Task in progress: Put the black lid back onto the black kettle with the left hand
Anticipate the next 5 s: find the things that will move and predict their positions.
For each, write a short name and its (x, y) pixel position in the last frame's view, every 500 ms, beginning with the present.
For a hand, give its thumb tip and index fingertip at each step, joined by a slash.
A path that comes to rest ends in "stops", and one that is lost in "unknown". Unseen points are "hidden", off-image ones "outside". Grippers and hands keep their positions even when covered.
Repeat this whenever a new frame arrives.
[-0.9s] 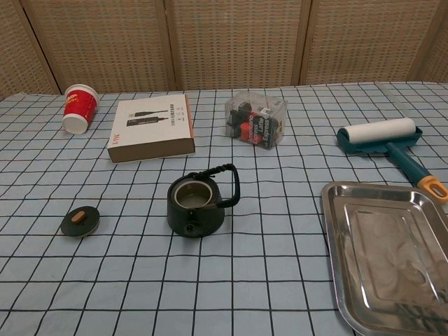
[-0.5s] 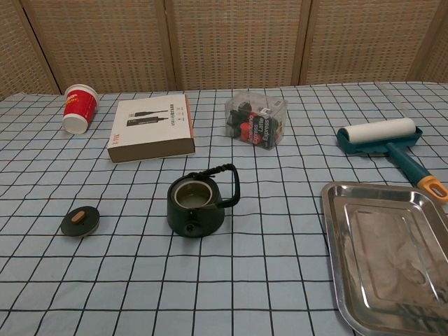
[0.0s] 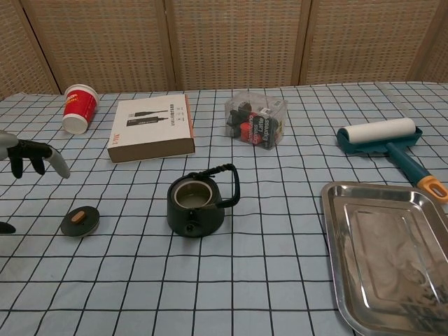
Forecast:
black lid with wooden knob: (80, 221) (80, 221) (77, 223) (75, 209) (112, 176) (163, 177) (190, 182) (194, 188) (193, 191) stops
left robot hand: (14, 230)/(67, 176) (51, 237)/(95, 197) (64, 244)/(98, 210) (66, 230)/(96, 198) (104, 198)/(132, 163) (157, 198)/(181, 164) (178, 200)/(208, 168) (181, 176)/(219, 123) (172, 162)/(206, 153) (174, 169)/(203, 192) (178, 172)/(207, 190)

